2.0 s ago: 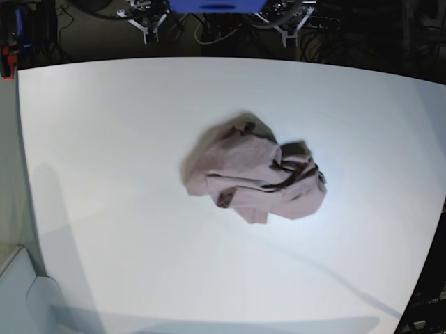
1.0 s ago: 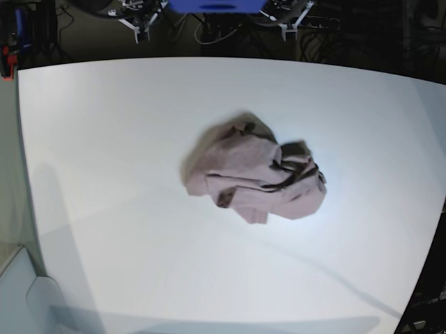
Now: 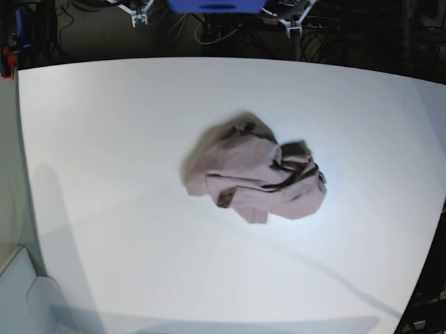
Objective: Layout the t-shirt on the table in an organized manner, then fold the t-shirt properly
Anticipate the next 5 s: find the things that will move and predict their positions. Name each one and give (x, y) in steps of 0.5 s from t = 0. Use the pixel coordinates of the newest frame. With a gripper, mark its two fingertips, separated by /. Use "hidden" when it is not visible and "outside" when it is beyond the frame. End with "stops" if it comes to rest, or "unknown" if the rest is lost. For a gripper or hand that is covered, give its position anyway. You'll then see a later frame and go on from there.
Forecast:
robot's left gripper: (286, 10)/(280, 10) outside (301, 2)/(295, 1) outside (312, 5)/(306, 3) (321, 22)/(315, 20) (343, 55)/(336, 53) (387, 82)/(380, 82) (386, 81)/(379, 81) (390, 76)/(383, 77) (392, 76)/(385, 78)
robot's right gripper: (134, 9)/(134, 9) (131, 8)/(130, 8) (130, 7)/(130, 8) (130, 3)/(129, 4) (112, 2)/(111, 3) (84, 23)/(83, 23) (83, 78)/(82, 78) (178, 128)/(177, 128) (224, 172)/(201, 180) (230, 173)/(212, 183) (224, 183)/(207, 193)

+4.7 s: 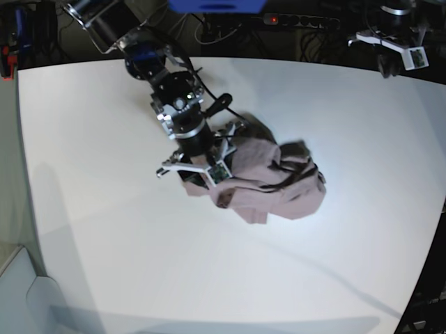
mauve t-shirt: (256, 175) (254, 179) (254, 180) (254, 181) (254, 182) (251, 186) (246, 190) (220, 212) (182, 241) (205, 258) (304, 221)
robot's left gripper: (390, 75)/(383, 76) (390, 78)/(383, 79) (389, 78)/(382, 79) (389, 80)/(382, 81) (387, 78)/(381, 80) (386, 76)/(380, 78) (386, 78)/(380, 79) (387, 84)/(381, 86) (386, 95)/(380, 96) (387, 102)/(380, 104) (395, 105)/(388, 107)
robot's right gripper: (225, 176)/(208, 186) (215, 187)/(213, 188) (189, 260)/(187, 261) (172, 255)/(170, 256) (257, 192)/(233, 209) (256, 199)/(234, 216) (242, 210)/(240, 211) (216, 298)/(213, 299) outside outside outside

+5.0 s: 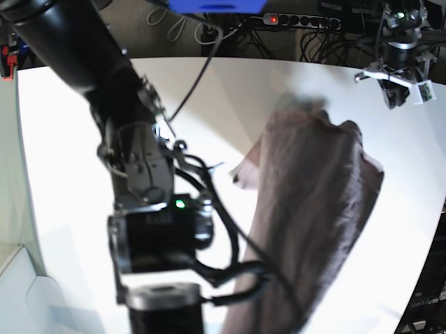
mauve t-shirt: (307, 216) (250, 200) (209, 188) (209, 188) (209, 188) (208, 187) (205, 187) (202, 186) (202, 186) (200, 184) (217, 173)
robot's left gripper: (395, 106)/(388, 108) (396, 114)/(389, 116) (381, 159)/(361, 167) (313, 199)/(286, 206) (281, 195)/(254, 200) (266, 196)/(265, 196) (259, 211)/(257, 211) (257, 192)/(252, 192) (255, 193)/(254, 193) (247, 177)/(246, 177) (290, 116)/(289, 116)
robot's right gripper: outside (119, 302)/(92, 301) (114, 245)/(84, 244) (117, 222)/(88, 222) (110, 217)/(82, 216) stops

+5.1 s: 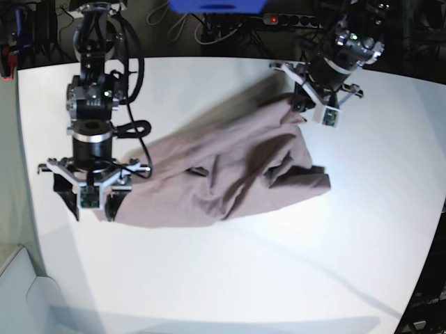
mauve t-shirt: (220, 171) (258, 139) (296, 127) (293, 127) (293, 128) (283, 149) (263, 183) (261, 178) (300, 161) (309, 157) (309, 157)
robot's left gripper: (295, 107)/(294, 107) (378, 116)/(377, 115) (419, 127)/(418, 127) (402, 117)/(401, 117) (396, 108)/(395, 108) (396, 110)/(396, 110) (411, 131)/(410, 131) (441, 137)/(441, 138) outside outside outside
robot's right gripper: (110, 219)/(82, 218) (137, 204)/(110, 206) (228, 174)/(204, 187) (316, 182)/(301, 204) (302, 184)/(288, 203) (276, 206)/(275, 206) (168, 299)/(167, 300) (147, 271)/(147, 271) (160, 248)/(141, 253) (206, 128)/(185, 135) (272, 97)/(252, 108)

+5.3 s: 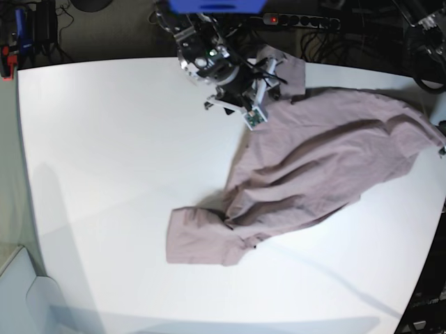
mauve t-shirt: (309, 157) (293, 184) (310, 230) (255, 298) (240, 324) (251, 235) (263, 209) (269, 195) (270, 192) stops
robot's left gripper: outside outside (421, 288)/(420, 289) outside (413, 330)/(412, 330) (437, 231)/(436, 231) (438, 179)/(437, 180) (433, 147)/(418, 151) outside outside/(442, 157) (391, 155)/(376, 160)
robot's right gripper: (276, 97)/(258, 107) (223, 162)/(222, 163) (163, 313)/(161, 314) outside (120, 315)/(118, 316) (188, 158)/(186, 159) (197, 118)/(192, 122) (194, 105)/(182, 117) (173, 83)/(153, 99) (152, 111)/(132, 125) (155, 118)/(135, 130)

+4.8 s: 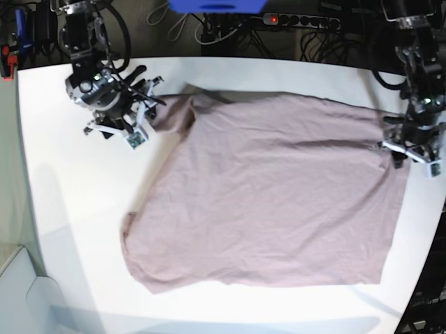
mauve t-shirt: (270, 192) (274, 190) (275, 189) (275, 189) (277, 188) (284, 183) (296, 177) stops
robot's left gripper: (410, 161)/(393, 166) (390, 150)/(384, 152) (392, 150)/(387, 153) (392, 150)/(387, 152) (393, 149)/(388, 152) (414, 139)/(409, 142) (420, 136)/(416, 139) stops
robot's right gripper: (154, 115)/(134, 128) (155, 108)/(135, 121) (179, 93)/(160, 109) (188, 89)/(170, 104) (178, 93)/(176, 94) (190, 72)/(189, 73) (154, 94)/(152, 96) (138, 125)/(124, 138) (154, 193)/(134, 206) (176, 189)/(157, 203) (177, 200)/(175, 202)

